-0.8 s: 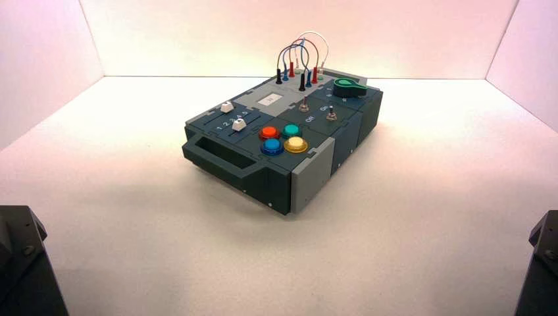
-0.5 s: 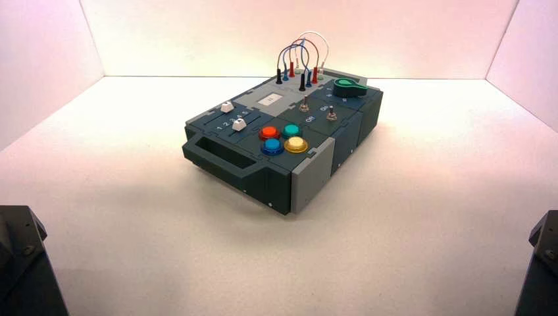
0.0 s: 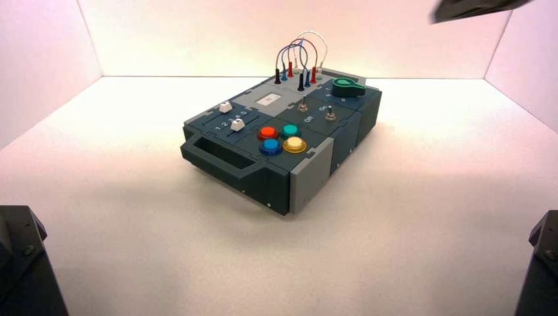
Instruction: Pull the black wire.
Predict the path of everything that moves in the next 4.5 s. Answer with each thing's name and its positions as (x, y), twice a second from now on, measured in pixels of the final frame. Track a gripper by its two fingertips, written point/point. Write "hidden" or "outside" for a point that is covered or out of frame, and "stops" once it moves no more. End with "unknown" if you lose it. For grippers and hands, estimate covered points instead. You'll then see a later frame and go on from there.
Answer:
robot's right gripper: (457, 9)/(459, 10) (360, 38)/(399, 44) (308, 72)/(353, 72) (293, 87)/(331, 81) (287, 80)/(321, 72) (285, 81)/(317, 73) (299, 81)/(317, 77) (303, 81)/(310, 80) (305, 79)/(312, 78) (308, 67)/(315, 66)

